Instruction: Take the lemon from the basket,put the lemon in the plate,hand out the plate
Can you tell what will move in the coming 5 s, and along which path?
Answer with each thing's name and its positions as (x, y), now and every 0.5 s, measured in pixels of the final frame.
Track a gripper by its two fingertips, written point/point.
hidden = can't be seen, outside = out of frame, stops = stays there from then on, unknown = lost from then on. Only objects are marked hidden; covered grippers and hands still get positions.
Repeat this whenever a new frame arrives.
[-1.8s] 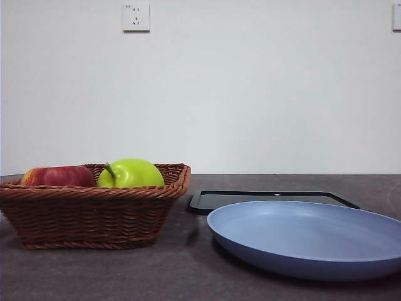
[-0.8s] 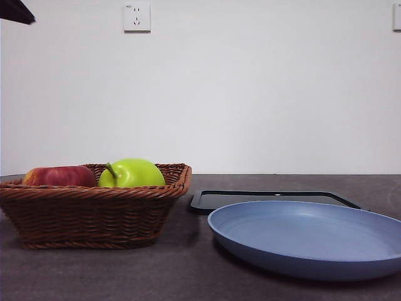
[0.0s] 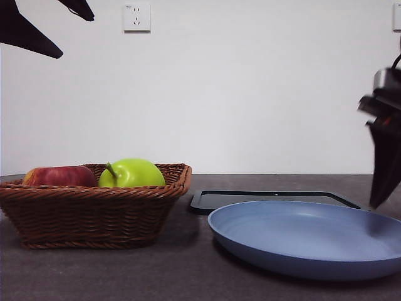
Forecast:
blue plate: (315, 240) (309, 238) (326, 176) (332, 157) (333, 158) (327, 154) (323, 157) (327, 161) (318, 169) (302, 183) (283, 189)
yellow lemon: hidden hidden hidden hidden hidden (179, 85) (269, 64) (309, 125) (311, 145) (297, 165) (280, 176)
left gripper: (61, 56)/(93, 18) (61, 56)/(94, 19) (64, 91)/(104, 63) (97, 152)/(139, 140) (107, 160)/(146, 159) (161, 90)/(201, 81) (247, 74)/(298, 56) (284, 129)/(344, 123) (260, 83)/(320, 73) (231, 14)/(282, 0) outside
right gripper: (373, 208)/(400, 214) (382, 233)/(400, 246) outside outside outside outside (400, 152)/(400, 163) outside outside (372, 175)/(376, 182) (337, 185)/(344, 188)

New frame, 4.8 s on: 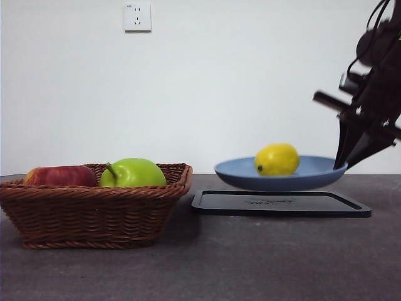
blue plate: (281, 174) (284, 196) stops
yellow lemon: (277, 161) (282, 183) stops
right gripper: (335, 169)/(343, 171) (336, 172)/(345, 176) (333, 113)/(343, 118) (338, 31)/(343, 32) outside outside outside outside outside outside outside

